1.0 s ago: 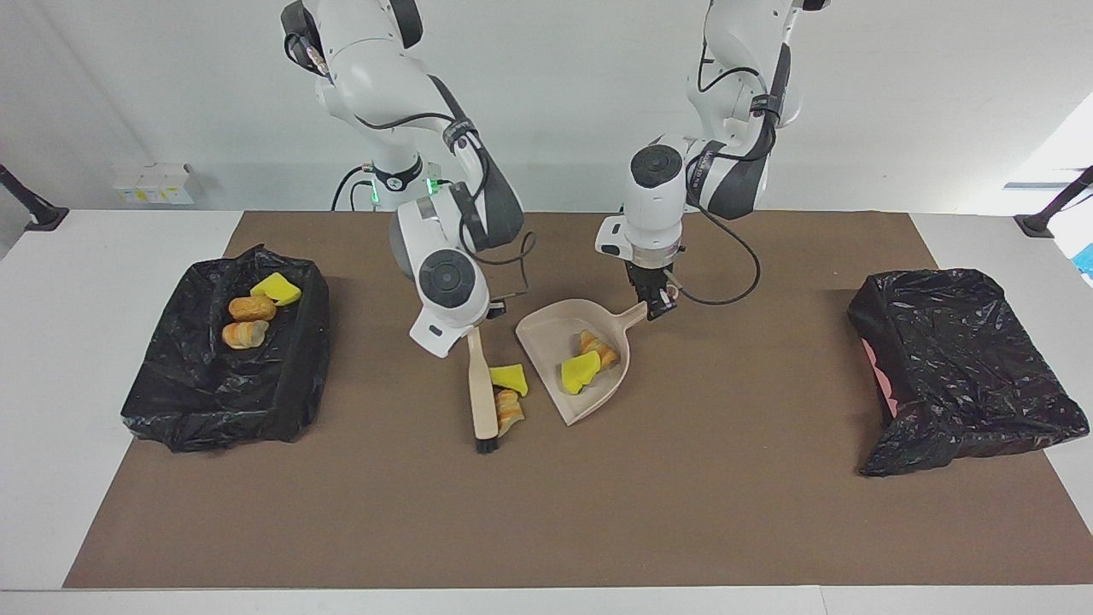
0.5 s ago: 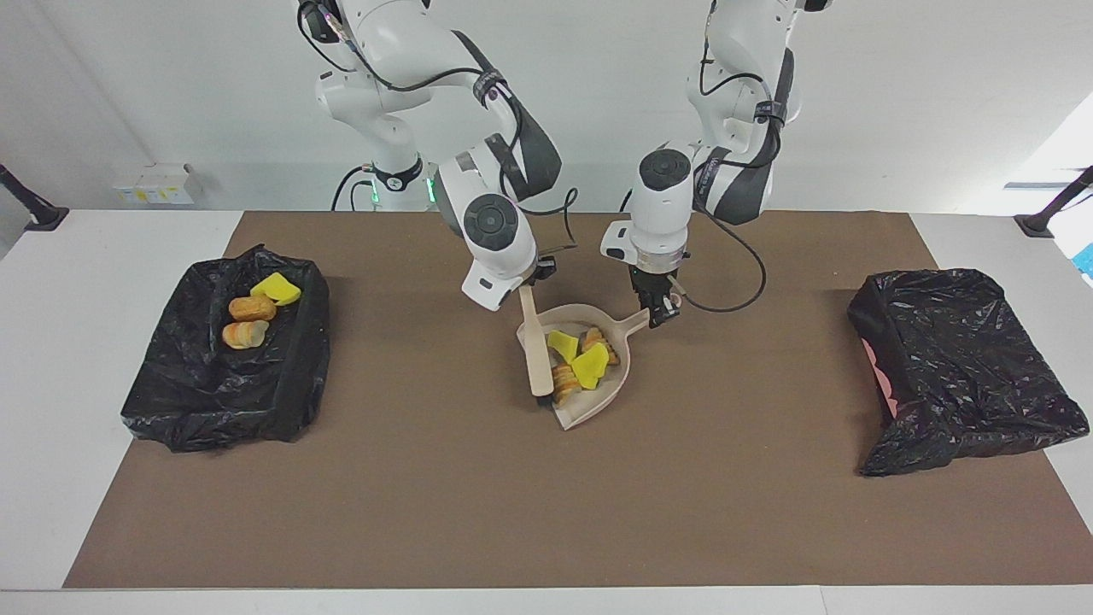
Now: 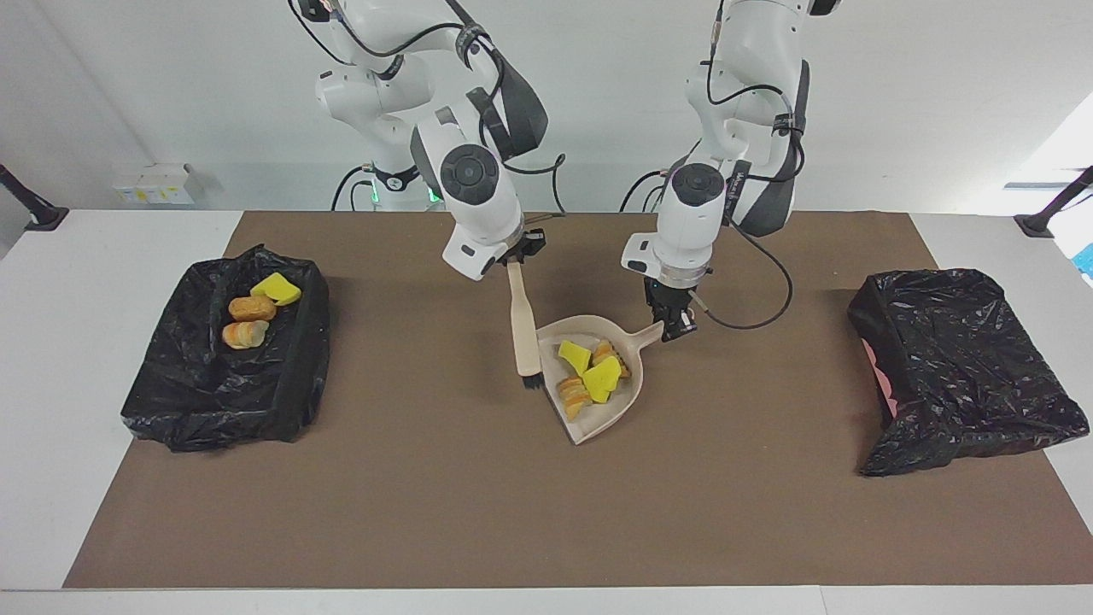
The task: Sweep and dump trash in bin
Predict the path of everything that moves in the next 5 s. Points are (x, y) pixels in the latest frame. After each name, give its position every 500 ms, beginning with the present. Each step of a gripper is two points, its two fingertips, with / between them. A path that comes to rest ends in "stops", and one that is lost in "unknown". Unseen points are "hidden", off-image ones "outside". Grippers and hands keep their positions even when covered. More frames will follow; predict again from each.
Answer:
beige hand brush: (524, 325) (541, 275) (551, 257) (542, 252) (552, 252) stops
beige dustpan: (593, 372) (642, 381) (712, 361) (798, 332) (880, 305) (954, 300) (1002, 309) (1025, 307) (1033, 308) (943, 311) (821, 337)
small yellow sponge piece: (574, 355) (625, 362) (697, 339) (783, 311) (864, 286) (935, 281) (952, 297) (935, 306) (953, 309) hidden (953, 309)
large yellow sponge piece: (601, 379) (654, 389) (726, 370) (813, 345) (897, 318) (973, 308) (990, 329) (964, 348) (956, 362) stops
striped bread piece: (574, 396) (624, 406) (691, 386) (773, 356) (858, 330) (932, 325) (946, 340) (916, 345) (922, 349) hidden (922, 349)
small croissant: (610, 359) (663, 367) (733, 348) (816, 324) (894, 299) (971, 290) (995, 306) (979, 319) (965, 343) hidden (965, 343)
robot's left gripper: (667, 333)/(675, 345) (723, 337)/(732, 351) (801, 320)/(810, 336) (889, 305)/(898, 321) (973, 271)/(984, 285) (1071, 254)/(1085, 267) outside outside outside (1014, 252)/(1030, 266) (878, 262)/(896, 272)
robot's right gripper: (505, 250)/(518, 249) (532, 219)/(545, 219) (539, 213)/(550, 213) (536, 208)/(547, 208) (542, 213)/(553, 212) (547, 217)/(566, 217) (509, 221)/(550, 225) (399, 214)/(451, 219) (333, 199)/(392, 210) (281, 188)/(341, 201) (270, 187)/(328, 201)

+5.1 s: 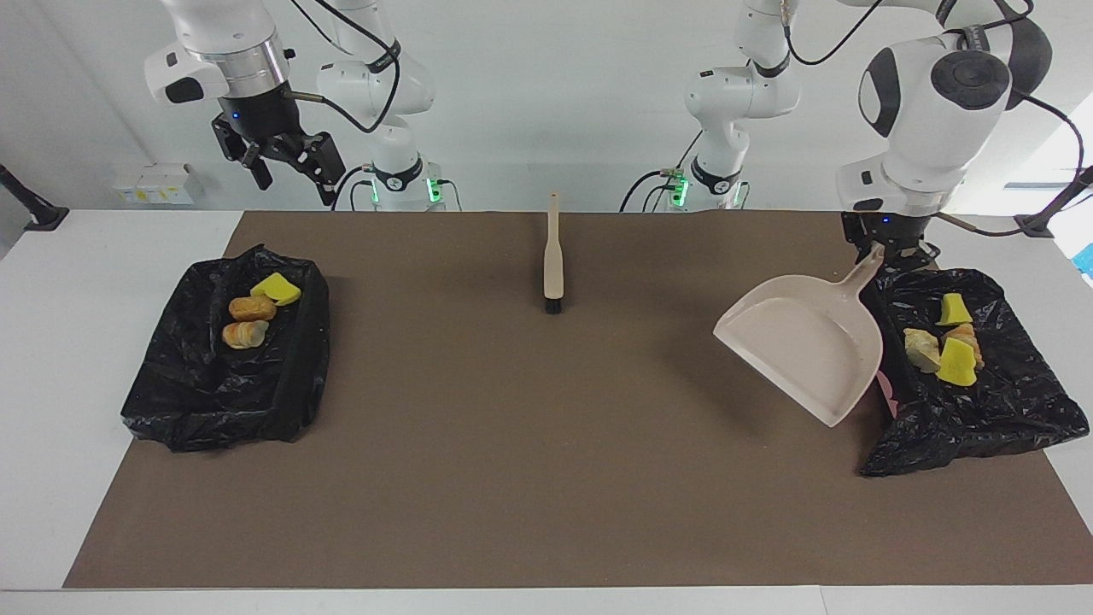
beige dustpan: (806, 340) (709, 344) (636, 366) (586, 389) (573, 399) (574, 408) stops
robot's left gripper: (863, 262)/(880, 272) (734, 261)/(752, 268) (640, 290)/(656, 295) (590, 315)/(606, 318) (574, 324)/(590, 326) (563, 343)/(580, 344) (578, 350)/(621, 347) (645, 343)/(694, 339) (737, 314)/(791, 317) (815, 284)/(872, 288) (833, 257)/(891, 258)

